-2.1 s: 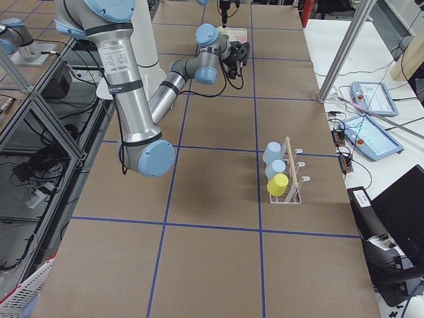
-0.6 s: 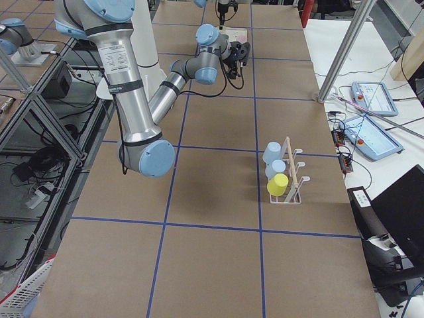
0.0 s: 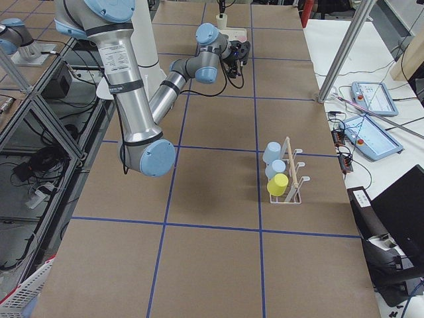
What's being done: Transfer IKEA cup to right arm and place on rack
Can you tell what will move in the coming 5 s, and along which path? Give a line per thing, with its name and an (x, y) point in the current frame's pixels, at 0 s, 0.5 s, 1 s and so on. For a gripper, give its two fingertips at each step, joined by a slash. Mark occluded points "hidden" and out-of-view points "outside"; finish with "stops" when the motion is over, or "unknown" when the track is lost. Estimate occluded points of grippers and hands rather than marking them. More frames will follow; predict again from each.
cream white cup: (221, 21) (233, 21) (245, 20) (254, 21) (254, 25) (252, 31) (249, 36) (245, 42) (243, 45) (242, 46) (240, 47)
robot's left gripper: (221, 17)/(221, 18) (235, 5)/(235, 5) (250, 4)/(250, 4) (252, 18)/(252, 18) (250, 25)/(250, 24) (248, 30)/(249, 29) (244, 35)/(245, 35) (239, 44)/(239, 44) (236, 49)/(236, 49) stops
robot's right gripper: (243, 56)/(239, 75) (243, 56)/(239, 74) (243, 53)/(239, 71) (243, 48)/(238, 67) (245, 48)/(239, 67) (246, 47)/(240, 65) (244, 46)/(238, 64) (241, 42)/(236, 60) stops

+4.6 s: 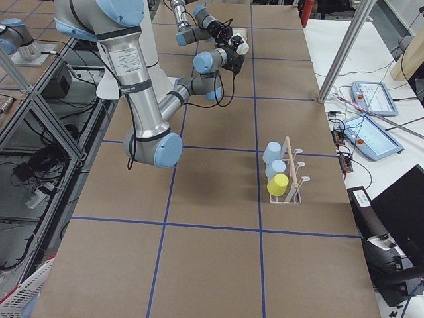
robot's left gripper: (233, 48)/(233, 48) (234, 48)/(235, 48) (231, 51)/(231, 51) (230, 52)/(230, 51) (230, 52)/(230, 52) (230, 54)/(230, 53) (229, 54)/(229, 54) (229, 55)/(229, 54) (227, 56)/(227, 55) (227, 56)/(227, 55) (225, 59)/(229, 52)

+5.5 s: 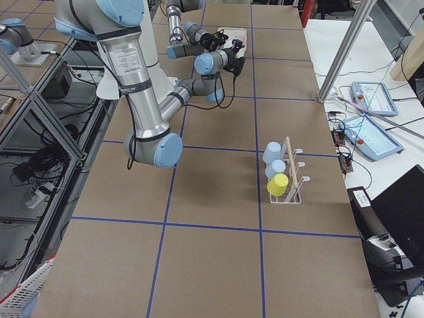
cream white cup: (238, 50) (251, 53) (267, 60) (281, 75) (294, 92) (305, 110) (312, 132) (319, 154) (318, 163) (315, 168) (312, 173)
robot's left gripper: (222, 62)/(230, 46) (222, 61)/(230, 46) (224, 62)/(230, 46) (235, 63)/(239, 51) (247, 51)/(253, 44) (246, 36)/(251, 34) (246, 27)/(251, 28) stops
robot's right gripper: (243, 46)/(239, 58) (254, 48)/(250, 61) (273, 54)/(269, 67) (290, 62)/(287, 77) (306, 76)/(305, 90) (314, 100)/(313, 113) (319, 134)/(317, 145) (329, 149)/(328, 160) (329, 153)/(328, 164) (325, 157)/(324, 168) (322, 162)/(321, 173)

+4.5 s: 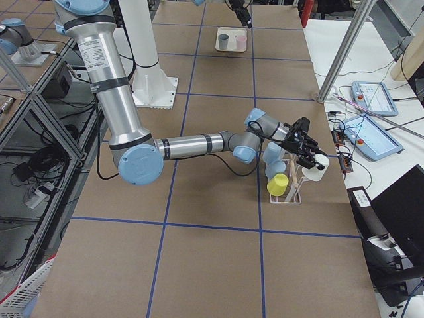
cream white cup: (315, 168) (312, 173) (308, 179) (305, 183) stops
robot's left gripper: (245, 26)/(250, 28) (245, 26)/(250, 28) (245, 26)/(250, 28) (245, 26)/(250, 28) (245, 25)/(250, 26) (246, 21)/(250, 23) (245, 18)/(249, 23) (239, 17)/(241, 24) (233, 18)/(233, 25) (232, 23)/(233, 29) (229, 28)/(230, 35)
robot's right gripper: (325, 157)/(324, 168) (322, 162)/(321, 173) (321, 165)/(319, 176) (317, 164)/(315, 179) (316, 159)/(315, 175) (321, 140)/(322, 158) (311, 110)/(311, 129) (291, 74)/(288, 94) (276, 55)/(271, 75) (271, 54)/(266, 74) (271, 55)/(265, 74)

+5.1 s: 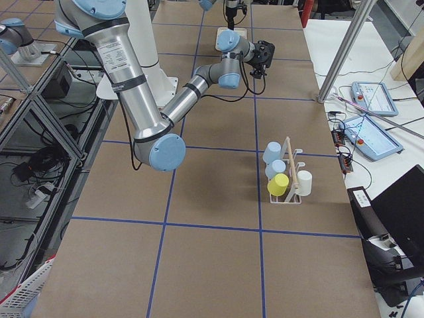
grey cup: hidden hidden hidden hidden hidden hidden hidden hidden (224, 23) (231, 25) (242, 29)
robot's left gripper: (229, 28)/(230, 35) (225, 28)/(226, 34) (222, 29)/(223, 35) (222, 31)/(222, 36) (222, 33)/(222, 37) (221, 35)/(221, 39) (221, 37)/(221, 38) (221, 30)/(221, 31) (220, 19)/(220, 19) (229, 18)/(229, 18) (238, 25)/(239, 25)

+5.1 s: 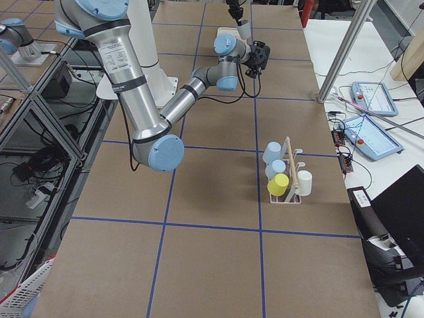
grey cup: (244, 29) (249, 30) (250, 30) (248, 30) (245, 32) (243, 33) (241, 34) (240, 36) stops
robot's left gripper: (239, 26)/(239, 26) (244, 32)/(245, 31) (247, 32)/(247, 32) (243, 33)/(244, 33) (239, 36)/(239, 36) (237, 37)/(237, 37) (234, 40)/(234, 39) (231, 42)/(231, 42) (229, 43)/(229, 43) stops
robot's right gripper: (266, 54)/(260, 73) (264, 48)/(258, 67) (260, 44)/(254, 62) (251, 38)/(245, 57) (244, 33)/(238, 51) stops

